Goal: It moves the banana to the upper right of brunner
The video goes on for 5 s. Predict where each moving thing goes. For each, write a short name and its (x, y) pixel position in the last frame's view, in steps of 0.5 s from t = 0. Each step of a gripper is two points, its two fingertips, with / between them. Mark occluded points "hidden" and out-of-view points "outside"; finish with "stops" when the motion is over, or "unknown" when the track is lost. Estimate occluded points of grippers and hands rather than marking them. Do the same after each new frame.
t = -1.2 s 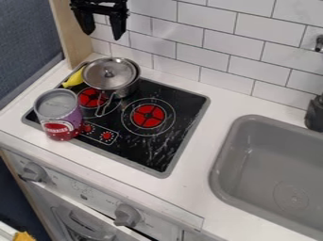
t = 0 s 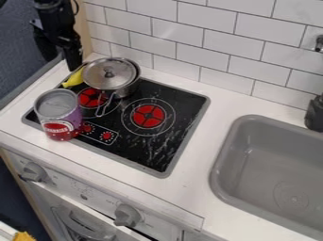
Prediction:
yellow toy banana: (77, 76) (77, 76) (78, 76) (78, 76) (78, 76) (72, 63) (106, 56) (154, 70) (174, 87) (185, 100) (192, 109)
black robot gripper: (49, 60)/(73, 70) (54, 72)/(75, 83) (60, 79)/(77, 90) (67, 80)/(78, 89) (67, 80)/(78, 89) (60, 67)/(71, 75) (95, 60)/(104, 69) (143, 74)/(152, 83) (161, 90)/(172, 100) (172, 104)/(182, 115) (178, 112)/(189, 124)

